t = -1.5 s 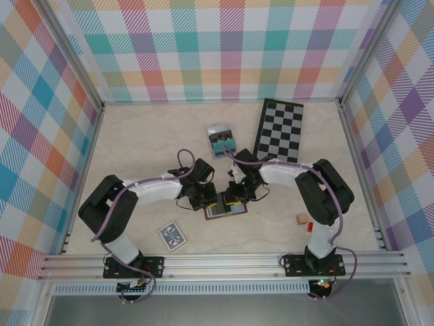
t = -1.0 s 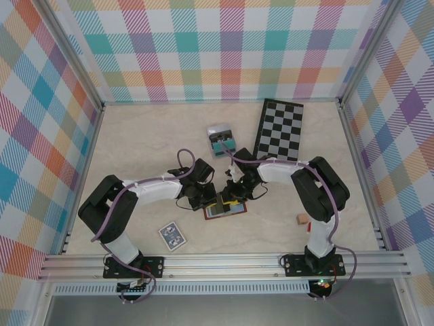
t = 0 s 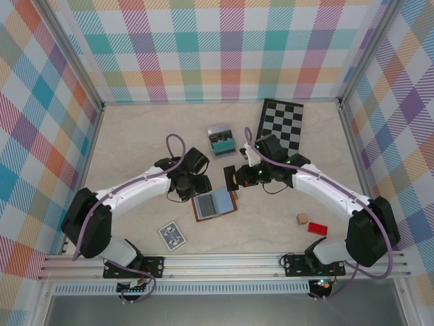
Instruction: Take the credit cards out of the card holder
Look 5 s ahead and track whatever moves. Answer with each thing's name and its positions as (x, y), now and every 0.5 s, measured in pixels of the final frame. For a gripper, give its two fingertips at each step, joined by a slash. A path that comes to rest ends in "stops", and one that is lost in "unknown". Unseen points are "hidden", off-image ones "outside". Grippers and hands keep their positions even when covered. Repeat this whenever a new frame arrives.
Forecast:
black credit card: (231, 178) (232, 169) (234, 160) (223, 160) (211, 160) (210, 155) (216, 147) (221, 140) stops
robot's left gripper: (193, 194)/(206, 189) (215, 175)/(229, 167) (232, 167)/(236, 163) (233, 165)/(234, 165) (217, 165)/(217, 165) (206, 158)/(206, 158) (222, 142)/(222, 142) (222, 135)/(222, 135) (218, 139)/(218, 139) (218, 134)/(218, 134) (216, 134)/(217, 137)
robot's right gripper: (235, 179)/(235, 179) (238, 168)/(238, 168) (238, 162)/(238, 162) (239, 163)/(240, 164) (241, 166)/(251, 174) (242, 167)/(258, 176) (244, 167)/(259, 177) stops

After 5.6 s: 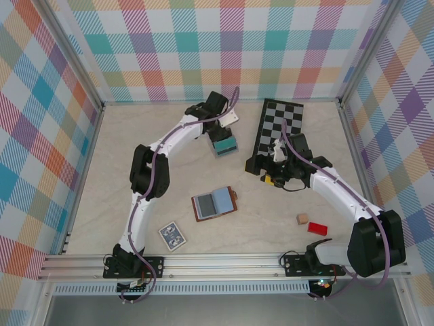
brown leather card holder: (214, 204) (214, 204) (214, 204) (215, 204) (219, 204) (225, 204) stops
black printed credit card: (207, 205) (207, 205) (207, 205) (208, 205) (211, 204) (218, 203) (219, 203) (219, 202) (220, 202) stops
robot's left gripper: (215, 125)/(220, 133) (204, 138)/(211, 143) (179, 161)/(191, 161) (167, 170)/(185, 165) (181, 188)/(197, 181) (206, 203)/(212, 200) (209, 205)/(214, 203) (212, 204)/(216, 202) (210, 205)/(213, 203) (212, 204)/(215, 202) (217, 203)/(220, 202)
robot's right gripper: (245, 169)/(261, 178) (239, 175)/(256, 180) (212, 194)/(228, 190) (214, 201)/(229, 196) (219, 202)/(233, 197) (226, 201)/(240, 198) stops

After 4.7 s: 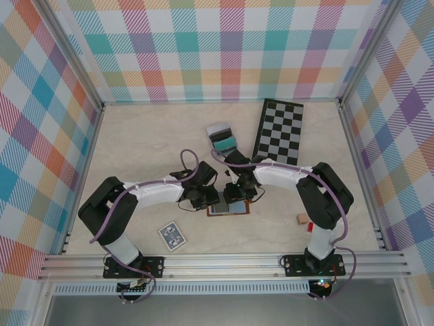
black printed credit card: (221, 202) (224, 201) (226, 202) (223, 202) (221, 202) (219, 202) (220, 202) (226, 202) (228, 203) stops
robot's left gripper: (213, 204)/(217, 203) (218, 202)/(221, 201) (220, 203)/(222, 201) (218, 202)/(218, 202) (215, 201)/(215, 201) (211, 201)/(211, 201) (214, 201)/(221, 198) (229, 201)/(236, 198) (219, 197)/(224, 194) (220, 203)/(225, 200) (223, 203)/(227, 201)
robot's right gripper: (229, 202)/(238, 200) (229, 202)/(238, 200) (231, 201)/(238, 200) (233, 196)/(240, 196) (232, 191)/(239, 191) (227, 193)/(234, 193) (229, 192)/(235, 192) (238, 183)/(246, 183) (234, 190)/(240, 190) (230, 194)/(236, 194) (233, 200)/(239, 200)

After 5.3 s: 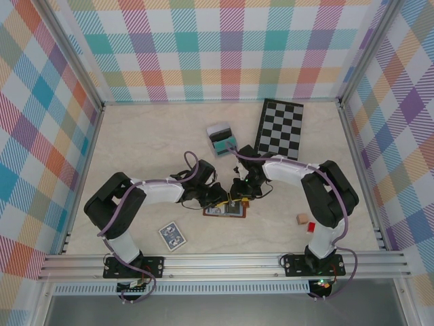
black printed credit card: (232, 204) (232, 204) (227, 201) (224, 192) (221, 183) (220, 175) (221, 170) (223, 167) (227, 159) (227, 143) (224, 134)
robot's left gripper: (226, 202)/(227, 201) (227, 201)/(229, 201) (222, 198)/(222, 198) (210, 196)/(210, 196) (212, 183)/(212, 183) (214, 171)/(214, 171) (215, 168)/(215, 168) (195, 183)/(203, 177) (180, 190)/(194, 182) (184, 185)/(199, 176) (209, 161)/(220, 149)
robot's right gripper: (233, 200)/(239, 200) (233, 200)/(239, 200) (233, 200)/(239, 201) (233, 199)/(239, 199) (224, 181)/(232, 183) (221, 168)/(229, 175) (221, 167)/(224, 171) (226, 170)/(226, 170) (227, 154)/(227, 154) (227, 143)/(227, 143) (226, 135)/(226, 135)

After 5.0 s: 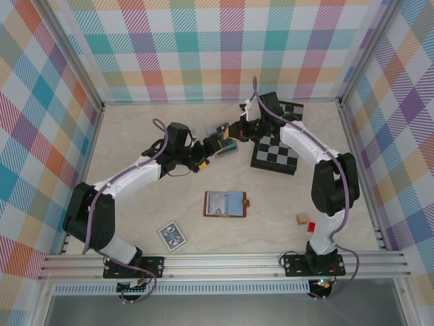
black printed credit card: (224, 134) (230, 131) (229, 128) (227, 128) (222, 125) (220, 124) (221, 125) (221, 128) (222, 131) (221, 134) (221, 136)
robot's left gripper: (208, 161)/(220, 149) (220, 141)/(226, 132) (223, 132)/(225, 127) (224, 126)/(224, 126) (217, 121)/(217, 121) (221, 123)/(221, 123) (222, 125)/(222, 125) (225, 123)/(225, 123) (223, 128)/(223, 128) (219, 125)/(222, 129) (215, 123)/(223, 130)
robot's right gripper: (226, 135)/(226, 135) (231, 131)/(231, 131) (229, 128)/(229, 129) (230, 126)/(236, 131) (246, 131)/(262, 140) (258, 135)/(273, 145) (258, 136)/(274, 146) (259, 139)/(274, 149) stops

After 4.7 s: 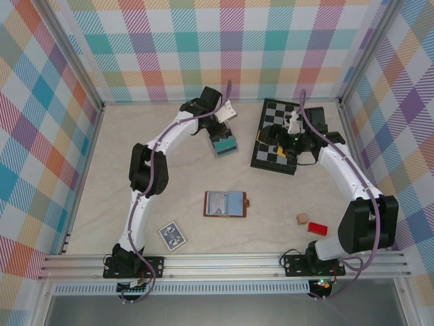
robot's left gripper: (218, 125)/(222, 129) (206, 123)/(220, 129) (174, 156)/(197, 153) (188, 188)/(201, 181) (205, 194)/(210, 191) (206, 201)/(209, 199) (207, 201)/(209, 200) (207, 201)/(209, 200) (207, 201)/(209, 200) (209, 196)/(210, 195) (212, 201)/(213, 200)
robot's right gripper: (258, 139)/(274, 149) (245, 149)/(262, 155) (218, 188)/(233, 187) (221, 195)/(228, 196) (223, 197)/(227, 198) (223, 200)/(226, 200) (223, 201)/(225, 201) (224, 200)/(224, 200) (228, 200)/(228, 200) (226, 200)/(230, 201) (224, 200)/(228, 201)

